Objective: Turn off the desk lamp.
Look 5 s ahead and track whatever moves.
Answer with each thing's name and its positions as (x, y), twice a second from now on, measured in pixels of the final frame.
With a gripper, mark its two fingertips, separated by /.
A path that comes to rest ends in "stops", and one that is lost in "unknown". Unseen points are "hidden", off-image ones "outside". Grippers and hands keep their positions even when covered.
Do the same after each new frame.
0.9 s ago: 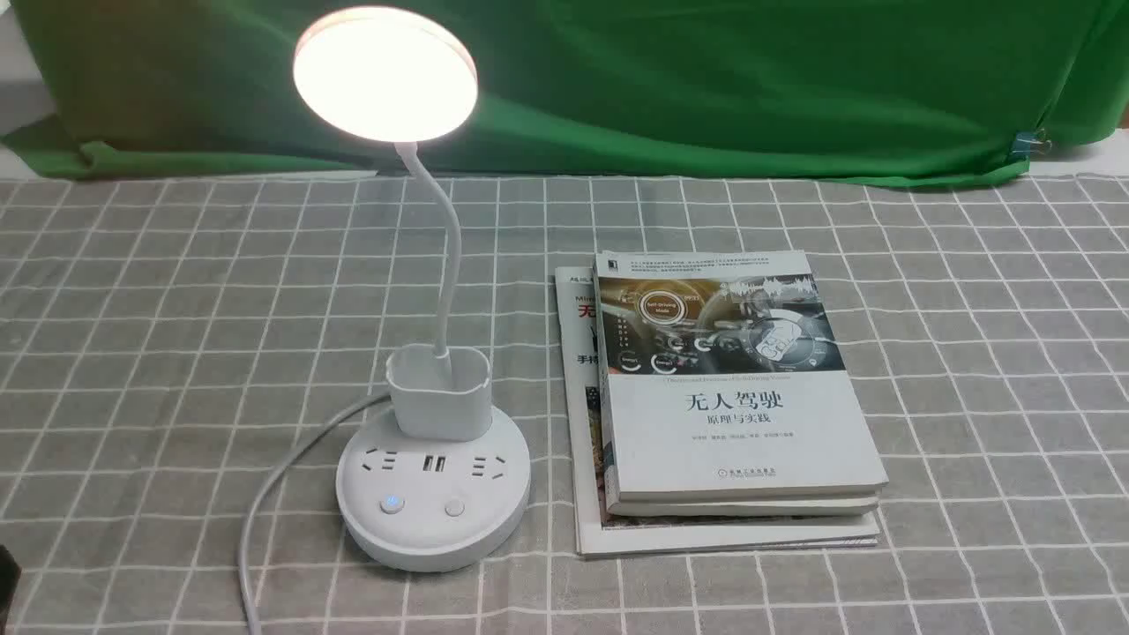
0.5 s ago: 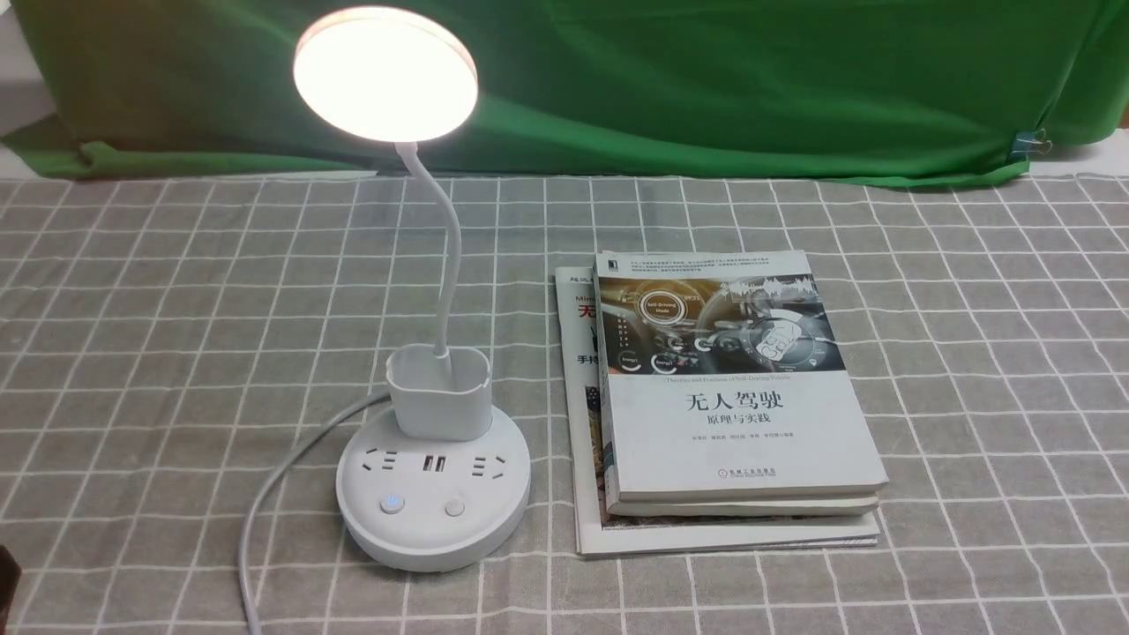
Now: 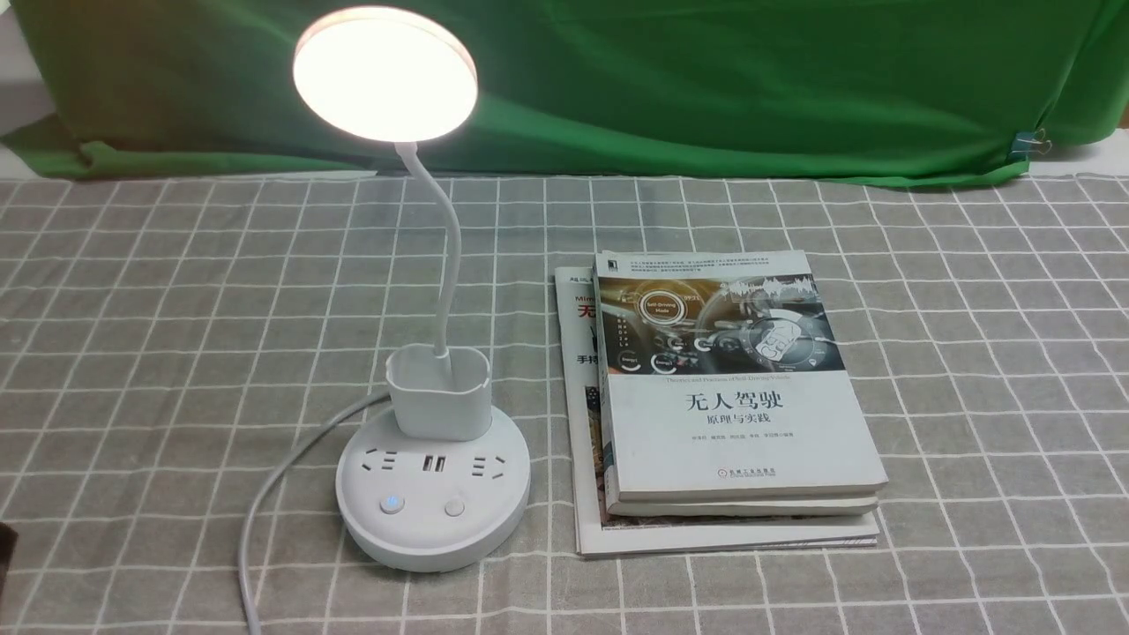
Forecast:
robot's left gripper: outside outside (164, 475)/(167, 475) (413, 520)/(415, 521) (455, 500)/(457, 501) (467, 507)/(469, 508) (438, 453)/(441, 454) (301, 445)/(303, 446) (256, 462)/(259, 464) outside outside/(3, 572)

